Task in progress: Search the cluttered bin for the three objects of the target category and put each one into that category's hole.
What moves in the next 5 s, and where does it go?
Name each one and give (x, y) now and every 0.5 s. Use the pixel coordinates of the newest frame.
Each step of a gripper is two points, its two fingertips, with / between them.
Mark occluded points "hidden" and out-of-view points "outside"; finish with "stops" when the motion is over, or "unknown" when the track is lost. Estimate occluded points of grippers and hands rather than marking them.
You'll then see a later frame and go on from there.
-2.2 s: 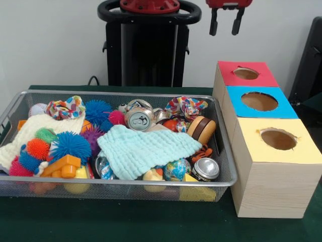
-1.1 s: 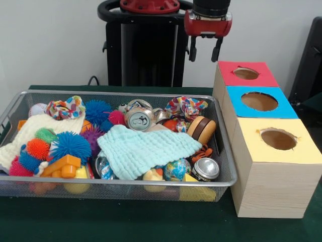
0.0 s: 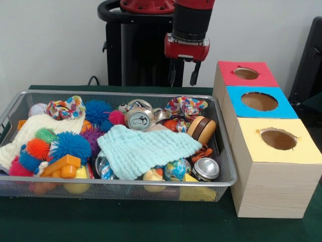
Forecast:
crushed silver can: (139, 116) (139, 116) (139, 116) (139, 116) (141, 116) (143, 117) (145, 117) stops
polka-dot bow scrunchie: (185, 111) (185, 112) (183, 113) (181, 114) (180, 114) (179, 113) (179, 110) stops
gripper: (187, 82)/(172, 81) (183, 95)/(167, 93) (175, 104)/(159, 102) (166, 110)/(151, 107) (166, 117)/(150, 115) (173, 118)/(156, 117) (178, 109)/(160, 108) (180, 108)/(161, 107) (176, 113)/(157, 112) (173, 120)/(153, 119) (168, 136)/(146, 135)

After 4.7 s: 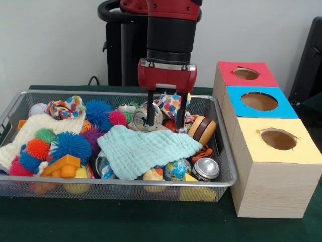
gripper: (172, 126)/(151, 124) (165, 141)/(144, 140) (157, 152)/(136, 150) (159, 156)/(138, 155) (164, 159)/(144, 158) (166, 162)/(146, 161) (174, 162)/(155, 162) (179, 166)/(159, 166) (171, 166)/(151, 166) (164, 165)/(145, 165) (163, 171)/(144, 170)

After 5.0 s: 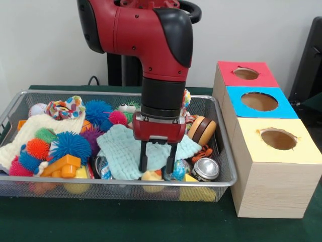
yellow plush duck: (152, 181) (152, 182) (153, 182) (152, 182) (151, 182) (152, 182) (154, 180) (154, 168) (157, 153) (170, 139) (183, 126)
gripper: (163, 171)/(144, 170) (160, 179)/(141, 178) (160, 182)/(142, 181) (158, 182)/(139, 180) (157, 180)/(138, 179) (152, 179)/(144, 178) (148, 177)/(148, 177) (150, 168)/(150, 168) (152, 149)/(152, 149) (166, 136)/(166, 136) (177, 123)/(177, 123)

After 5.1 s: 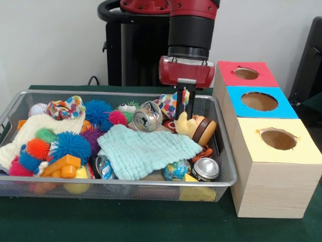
yellow plush duck: (185, 124) (200, 107) (217, 92) (220, 85) (218, 78) (224, 63) (229, 56) (230, 59) (234, 63) (238, 64) (239, 65)
gripper: (179, 121)/(179, 121) (195, 104)/(195, 104) (212, 89)/(212, 89) (214, 83)/(214, 83) (213, 76)/(213, 76) (218, 62)/(218, 62) (225, 51)/(225, 51) (223, 56)/(223, 56) (229, 61)/(229, 61) (233, 60)/(233, 60) (234, 61)/(234, 61)

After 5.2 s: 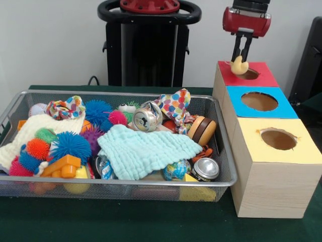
yellow plush duck: (240, 65) (240, 67) (241, 68) (242, 70) (240, 72) (240, 74) stops
gripper: (234, 62)/(234, 62) (234, 63)/(234, 63) (236, 64)/(236, 64) (237, 67)/(237, 67) (236, 68)/(229, 67) (240, 69)/(224, 66) (245, 69)/(228, 65) (249, 64)/(233, 61) (248, 65)/(231, 61) (240, 67)/(223, 62) (242, 67)/(225, 63)

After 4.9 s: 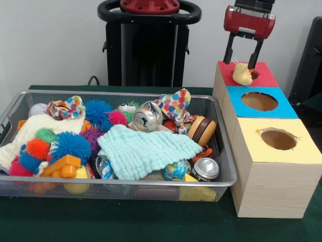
gripper: (242, 67)/(225, 63) (232, 66)/(232, 66) (233, 68)/(233, 68) (237, 76)/(237, 76) (241, 78)/(241, 78) (242, 78)/(242, 78) (241, 80)/(241, 80) (237, 83)/(237, 83) (227, 84)/(227, 84) (224, 83)/(224, 83) (228, 84)/(228, 84)

